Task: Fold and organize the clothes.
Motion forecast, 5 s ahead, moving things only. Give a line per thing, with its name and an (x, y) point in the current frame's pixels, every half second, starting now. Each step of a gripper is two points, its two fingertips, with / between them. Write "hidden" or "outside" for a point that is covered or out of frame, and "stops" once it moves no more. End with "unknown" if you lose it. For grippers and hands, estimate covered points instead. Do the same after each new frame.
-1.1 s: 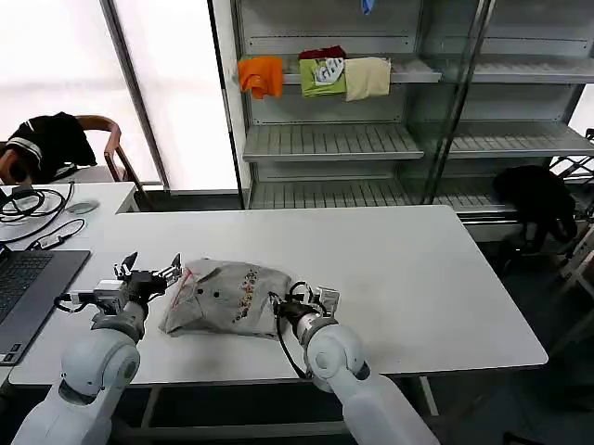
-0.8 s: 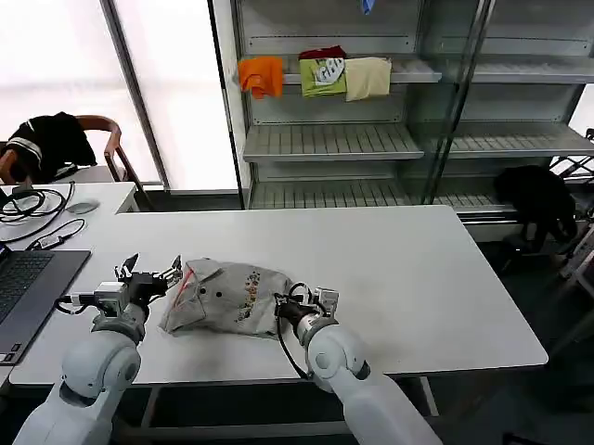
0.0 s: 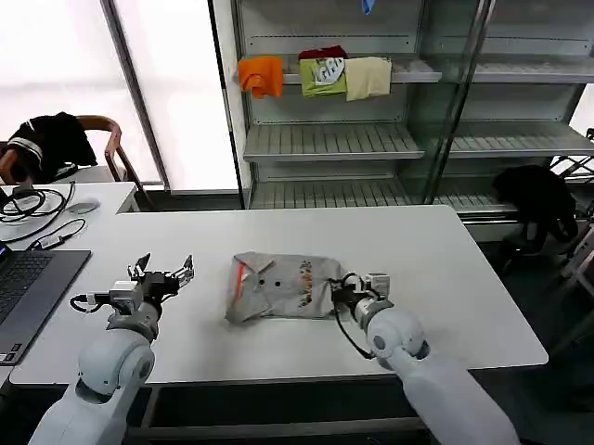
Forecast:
gray folded polo shirt: (284, 286) (309, 281) (319, 278) stops
robot's left gripper: (152, 253)/(187, 254) (154, 254)/(189, 254) (161, 258)/(195, 258) (161, 262)/(195, 262) (166, 266)/(200, 267) (168, 268)/(201, 269) (171, 271)/(204, 271) (173, 272)/(206, 273) (171, 272)/(204, 273) (169, 267)/(203, 266) (176, 268)/(211, 266)
robot's right gripper: (330, 278)/(330, 278) (351, 265)/(378, 261) (359, 247)/(387, 239) (342, 248)/(370, 245) (338, 256)/(365, 257) (338, 263)/(365, 263) (336, 271)/(365, 271) (337, 283)/(366, 282) (340, 288)/(369, 286) (353, 255)/(385, 251) (396, 233)/(431, 230)

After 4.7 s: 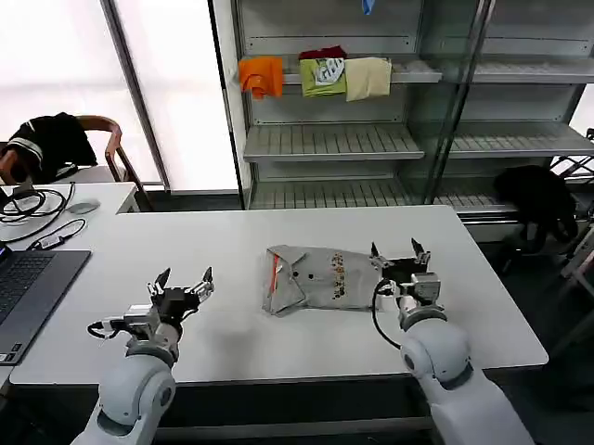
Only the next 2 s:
robot's right gripper: (372, 241)/(405, 237) (406, 232)/(441, 229) (416, 231)/(452, 228) stops

